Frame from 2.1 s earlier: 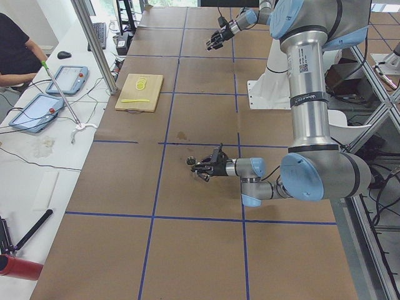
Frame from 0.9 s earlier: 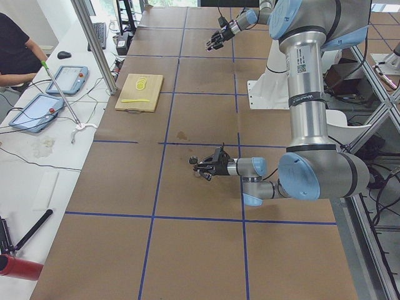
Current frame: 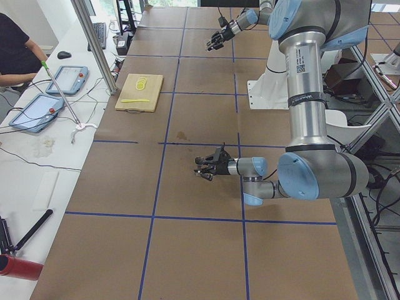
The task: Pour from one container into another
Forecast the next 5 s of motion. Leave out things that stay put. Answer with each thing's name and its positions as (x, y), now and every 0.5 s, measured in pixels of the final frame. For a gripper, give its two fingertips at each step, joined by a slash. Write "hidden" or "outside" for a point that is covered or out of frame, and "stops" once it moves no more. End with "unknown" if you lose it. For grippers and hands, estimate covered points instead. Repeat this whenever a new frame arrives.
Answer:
robot's left gripper: (195, 169)/(196, 165) (195, 171)/(198, 163) (196, 170)/(199, 160) (203, 172)/(209, 158) (213, 178)/(221, 163) (209, 195)/(220, 181) (192, 224)/(205, 210) (180, 232)/(193, 215) (183, 222)/(193, 203) (184, 218)/(193, 198) (184, 217)/(194, 197)

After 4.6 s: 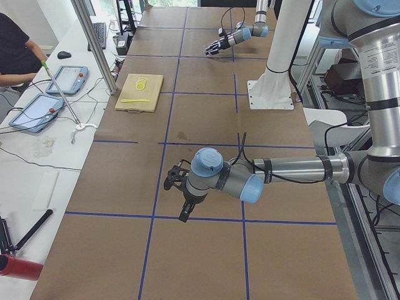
robot's left gripper: (184, 218)/(194, 198) (184, 217)/(194, 197) (184, 217)/(194, 197) (184, 217)/(194, 197) (184, 217)/(194, 197) (184, 217)/(194, 197) (184, 218)/(194, 198) (191, 223)/(200, 202) (197, 228)/(205, 208) (191, 220)/(200, 200) (195, 213)/(201, 192)
robot's right gripper: (205, 54)/(205, 51) (206, 55)/(206, 52) (206, 55)/(206, 52) (206, 55)/(206, 51) (206, 55)/(206, 51) (209, 55)/(209, 49) (213, 52)/(213, 46) (220, 47)/(218, 41) (223, 43)/(220, 37) (219, 33)/(216, 28) (215, 22)/(212, 18)

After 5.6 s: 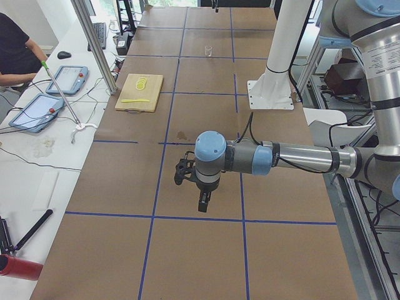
robot's left gripper: (204, 209)/(209, 187) (205, 207)/(211, 185) (205, 206)/(211, 185) (205, 206)/(211, 185) (207, 207)/(212, 185) (210, 210)/(216, 189) stops
robot's right gripper: (216, 14)/(213, 10) (217, 13)/(214, 10) (215, 11)/(211, 7) (215, 5)/(211, 0) stops

